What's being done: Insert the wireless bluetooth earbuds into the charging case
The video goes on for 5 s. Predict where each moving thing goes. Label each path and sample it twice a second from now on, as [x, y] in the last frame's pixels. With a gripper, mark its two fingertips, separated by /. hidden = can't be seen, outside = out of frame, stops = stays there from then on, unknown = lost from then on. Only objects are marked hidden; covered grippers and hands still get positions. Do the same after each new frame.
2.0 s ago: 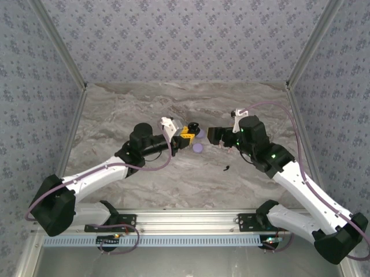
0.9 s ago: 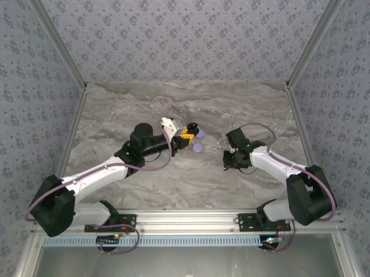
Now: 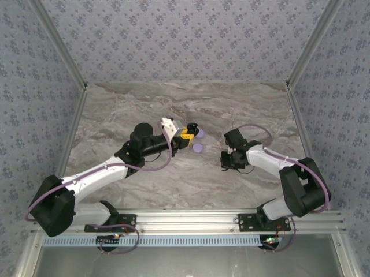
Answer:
robot's right gripper: [224, 164]/[226, 164] [222, 163]/[229, 164] [222, 167]/[233, 167] [223, 169]/[230, 169] [227, 172]/[233, 172] [227, 168]/[232, 168] [228, 168]/[230, 168] [221, 139]/[224, 139] [202, 121]/[205, 120] [198, 123]/[201, 122] [199, 123]/[201, 122]

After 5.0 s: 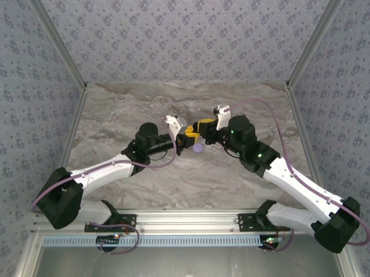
robot's right gripper: [199, 123]/[201, 122] [198, 123]/[201, 122] [198, 124]/[201, 123] [198, 125]/[201, 124] [199, 126]/[202, 125] [199, 127]/[202, 126] [200, 127]/[203, 126] [200, 127]/[203, 125] [198, 130]/[201, 129] [195, 130]/[201, 126] [202, 118]/[213, 114]

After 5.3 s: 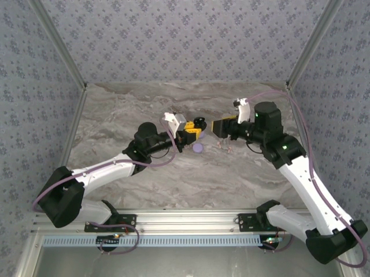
black charging case: [200, 123] [200, 122] [200, 122] [200, 123] [200, 123] [200, 123] [202, 128] [195, 128] [188, 129] [183, 134] [181, 144]
robot's left gripper: [198, 127]/[200, 129] [199, 126]/[200, 128] [199, 126]/[200, 129] [199, 126]/[200, 129] [199, 127]/[201, 130] [199, 127]/[201, 130] [201, 131]/[202, 134] [202, 133]/[203, 136] [198, 133]/[199, 135] [177, 143]/[180, 144] [175, 152]/[181, 152]
robot's right gripper: [212, 123]/[221, 121] [200, 131]/[209, 129] [198, 127]/[207, 124] [196, 129]/[204, 126] [194, 130]/[202, 127] [196, 128]/[208, 123] [197, 131]/[208, 126] [197, 133]/[205, 126] [206, 130]/[221, 124] [221, 124]/[239, 123] [220, 126]/[237, 125]

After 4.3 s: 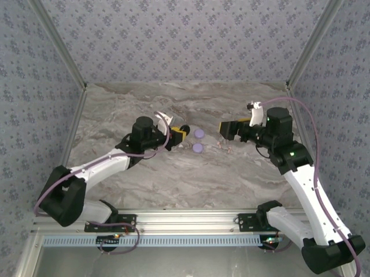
black charging case: [184, 130] [182, 140] [179, 150] stops
pink charging case: hidden hidden [174, 133] [174, 133] hidden hidden [174, 134] [177, 122] stops
robot's left gripper: [183, 132]/[185, 133] [177, 152]/[179, 153] [169, 148]/[177, 148] [139, 128]/[152, 126] [126, 137]/[141, 133] [126, 138]/[141, 133] [130, 138]/[144, 134] [155, 125]/[162, 122] [167, 125]/[172, 123] [171, 125]/[174, 124] [173, 124]/[174, 123]
robot's right gripper: [220, 124]/[238, 122] [221, 125]/[238, 125] [214, 128]/[231, 128] [182, 134]/[196, 125] [173, 139]/[178, 125] [175, 140]/[178, 131] [176, 138]/[178, 131] [177, 127]/[181, 118] [175, 127]/[178, 118] [173, 127]/[177, 118] [174, 130]/[181, 114]

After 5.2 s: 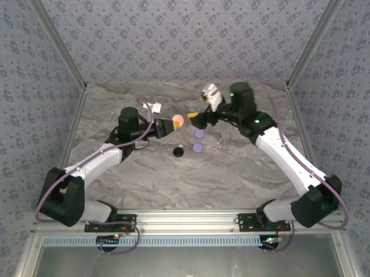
pink charging case: [178, 121] [184, 121] [186, 123] [187, 123] [180, 124] [178, 123] [176, 124] [175, 124] [175, 124] [179, 124] [180, 125]
robot's left gripper: [176, 124]/[178, 124] [182, 123]/[184, 125] [184, 126]/[186, 128] [185, 127]/[186, 128] [178, 127]/[180, 129] [176, 127]/[178, 129] [174, 128]/[176, 130] [173, 128]/[175, 130] [173, 127]/[175, 129] [178, 128]/[180, 130] [179, 129]/[181, 131]
robot's right gripper: [188, 116]/[200, 100] [191, 124]/[202, 114] [190, 121]/[200, 113] [197, 113]/[209, 107] [219, 130]/[233, 129] [215, 143]/[226, 141] [215, 144]/[222, 142] [217, 144]/[221, 143] [213, 128]/[216, 128] [190, 115]/[192, 114] [181, 120]/[183, 118]

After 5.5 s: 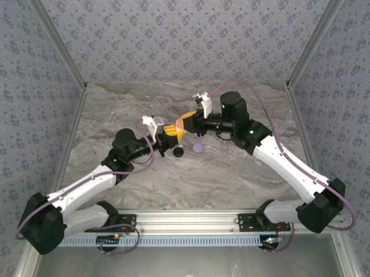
pink earbud: [229, 150] [229, 150] [229, 150] [229, 150] [229, 150] [229, 150] [229, 150] [228, 148] [225, 140] hidden hidden
robot's right gripper: [180, 121]/[182, 119] [179, 124]/[181, 122] [179, 128]/[185, 122] [214, 121]/[228, 119] [227, 152]/[238, 152] [226, 150]/[234, 150] [226, 148]/[232, 148] [227, 148]/[231, 148] [222, 125]/[225, 125] [193, 119]/[196, 118] [183, 119]/[186, 117]

